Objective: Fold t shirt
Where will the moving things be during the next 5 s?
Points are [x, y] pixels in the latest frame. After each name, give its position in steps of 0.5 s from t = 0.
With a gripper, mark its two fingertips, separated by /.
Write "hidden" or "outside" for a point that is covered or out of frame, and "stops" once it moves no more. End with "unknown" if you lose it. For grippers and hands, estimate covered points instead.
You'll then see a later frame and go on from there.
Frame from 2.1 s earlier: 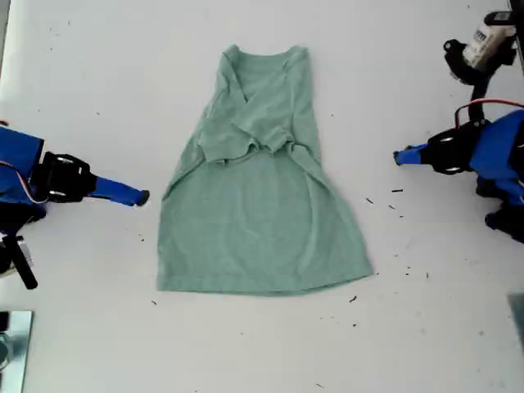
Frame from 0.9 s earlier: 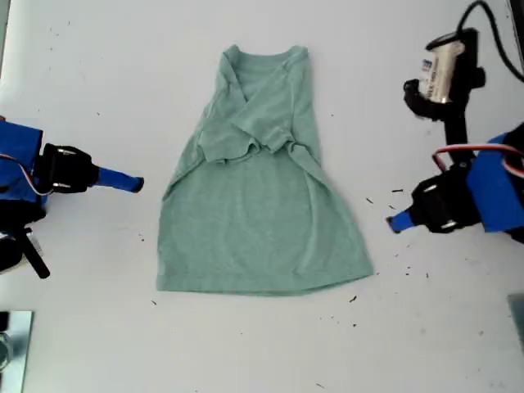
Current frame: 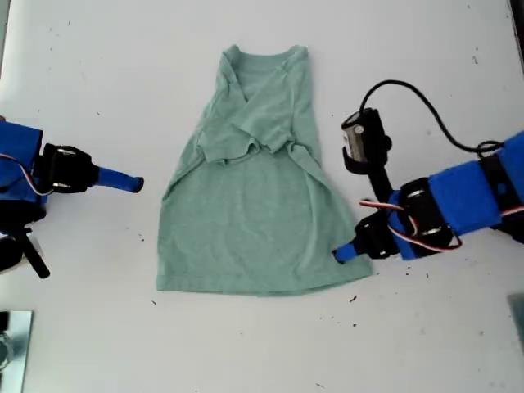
green t-shirt: [260, 192] [269, 193] [285, 200] [282, 198] [280, 197] [279, 196] [279, 196] [275, 196] [265, 194] [251, 195] [263, 188]
robot's left gripper: [141, 189]/[141, 189] [141, 189]/[141, 189] [141, 189]/[141, 189] [141, 189]/[141, 189] [142, 190]/[143, 190] [136, 203]/[136, 203] [167, 279]/[167, 279] [199, 285]/[228, 291] [210, 276]/[215, 277] [179, 264]/[180, 264] [260, 274]/[260, 274]
robot's right gripper: [379, 234]/[344, 248] [376, 244]/[374, 245] [393, 238]/[392, 239] [325, 252]/[322, 254] [358, 225]/[338, 238] [416, 185]/[413, 186] [410, 181]/[408, 181] stops

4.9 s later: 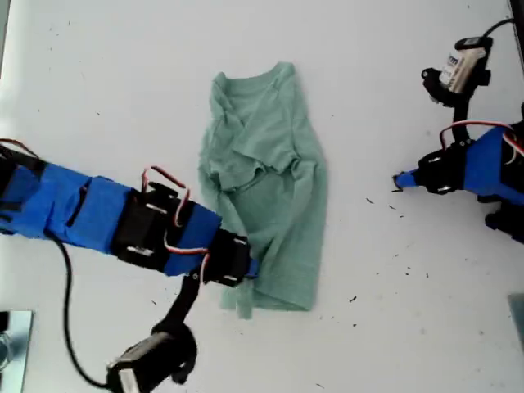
green t-shirt: [264, 188] [262, 187] [262, 187] [262, 187] [262, 187] [262, 187] [262, 187] [266, 196] [271, 225] [272, 227] [273, 197]
robot's left gripper: [246, 278]/[246, 278] [275, 256]/[298, 263] [199, 223]/[221, 226] [157, 221]/[170, 220] [163, 231]/[186, 230] [216, 288]/[242, 296] [226, 290]/[247, 297] [244, 293]/[244, 294] [223, 359]/[223, 359] [241, 306]/[242, 306] [266, 136]/[267, 136]
robot's right gripper: [408, 181]/[406, 182] [408, 181]/[406, 182] [408, 181]/[406, 182] [408, 181]/[406, 182] [405, 193]/[371, 202] [344, 259]/[308, 273] [311, 273]/[284, 286] [300, 288]/[297, 290] [325, 339]/[324, 342] [304, 266]/[302, 268] [313, 128]/[311, 129]

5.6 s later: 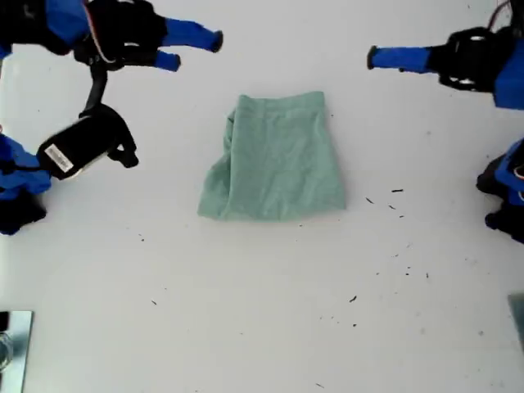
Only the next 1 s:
robot's left gripper: [194, 61]/[220, 50] [149, 137]/[152, 135] [142, 191]/[146, 189]
robot's right gripper: [397, 59]/[373, 55] [406, 133]/[388, 130] [410, 145]/[394, 148]

